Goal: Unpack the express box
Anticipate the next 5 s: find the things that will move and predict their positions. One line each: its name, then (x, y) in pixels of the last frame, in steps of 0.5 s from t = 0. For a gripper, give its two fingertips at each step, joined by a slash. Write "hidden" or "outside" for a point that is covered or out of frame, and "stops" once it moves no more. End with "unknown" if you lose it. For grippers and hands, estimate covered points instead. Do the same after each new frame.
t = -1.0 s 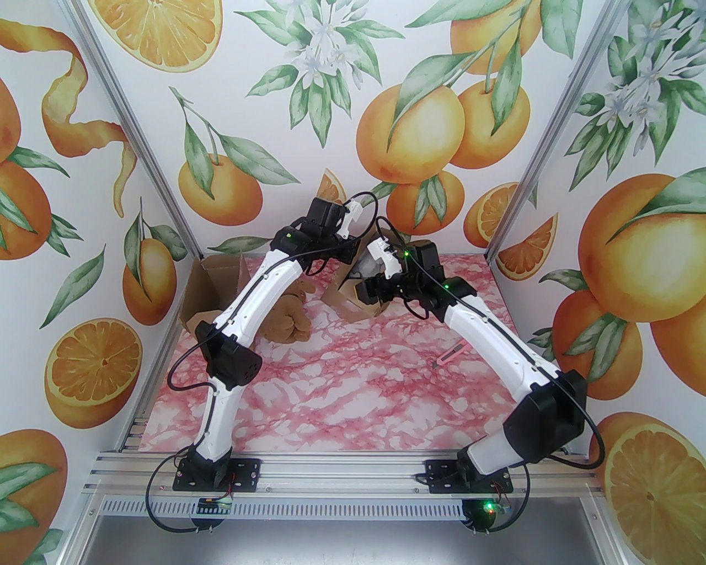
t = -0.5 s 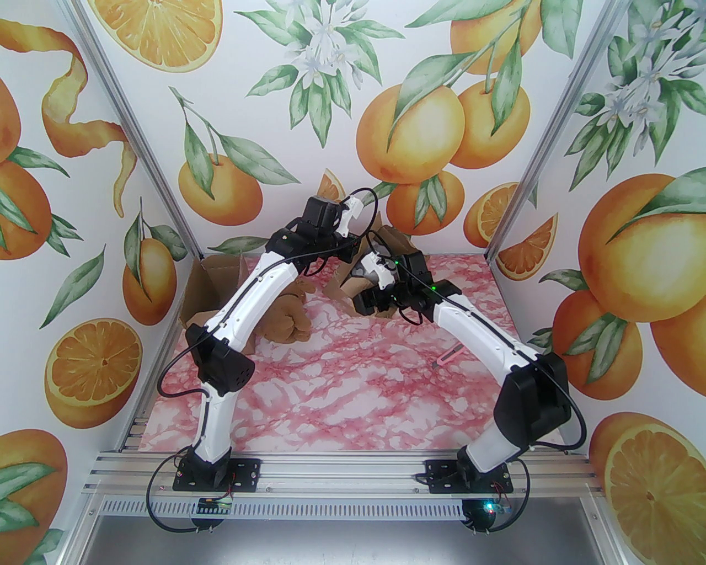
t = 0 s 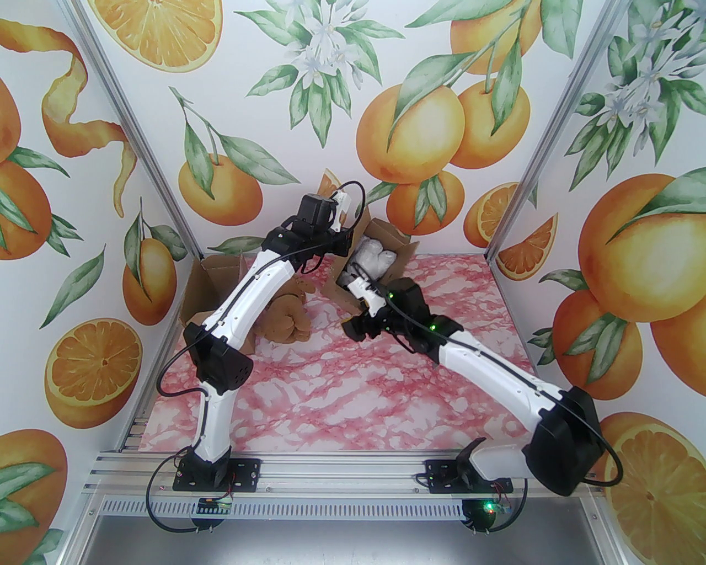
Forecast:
narrow cardboard box: (367, 266) (365, 268) (366, 268) (374, 261) (377, 261) (378, 263) (375, 273) (379, 282) stops
bagged grey plush toy: (367, 265) (365, 269) (364, 270) (369, 262) (373, 263) (374, 266) (375, 274) (379, 282) stops
left gripper: (354, 242)/(352, 246) (352, 248)/(350, 253) (352, 253)/(350, 258) (358, 252)/(356, 256) (361, 252)/(358, 257) (362, 254)/(360, 258) (361, 259)/(359, 263) (363, 262)/(361, 266) (365, 262)/(363, 266) (359, 257)/(357, 265) (355, 257)/(352, 265)
right gripper: (343, 323)/(351, 337) (362, 290)/(365, 304) (374, 265)/(374, 279) (361, 268)/(365, 281) (366, 265)/(372, 279) (366, 264)/(375, 277) (369, 265)/(379, 278) (368, 277)/(382, 283) (365, 285)/(381, 287) stops

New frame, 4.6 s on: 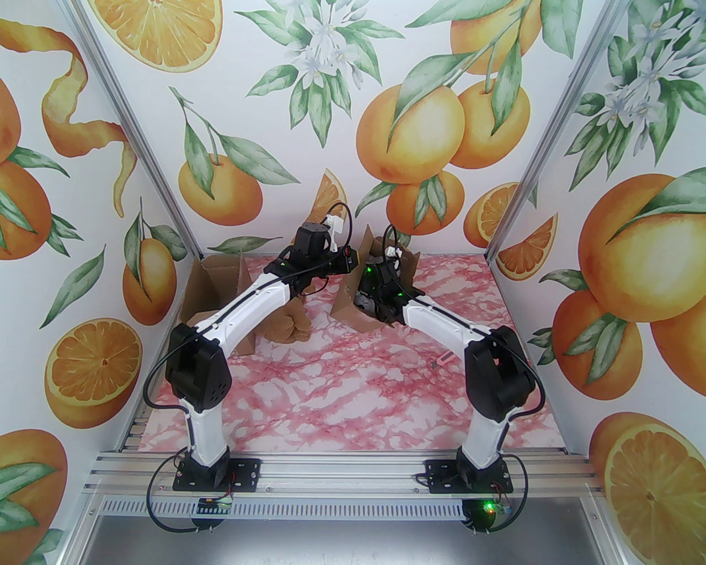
bagged grey plush toy: (375, 287) (374, 283) (372, 278) (371, 273) (371, 264) (423, 256) (435, 283) (425, 310) stops
wide open cardboard box: (218, 303) (218, 303) (218, 303) (218, 303) (218, 303) (218, 303) (218, 303) (218, 303) (213, 303) (206, 302) (200, 301)
left gripper: (357, 256)/(355, 265) (354, 257)/(352, 266) (350, 258)/(348, 267) (347, 260)/(345, 269) (343, 262)/(341, 270) (338, 265)/(337, 274) (344, 264)/(343, 273) (341, 255)/(340, 265) (321, 271)/(320, 281) (297, 294)/(295, 304) (278, 313)/(276, 322)
right gripper: (362, 285)/(379, 288) (363, 283)/(379, 286) (363, 281)/(378, 284) (364, 276)/(376, 281) (372, 258)/(381, 267) (423, 254)/(434, 262) (434, 275)/(444, 281) (420, 297)/(431, 302) (417, 310)/(428, 313) (417, 321)/(427, 323) (417, 330)/(427, 331)

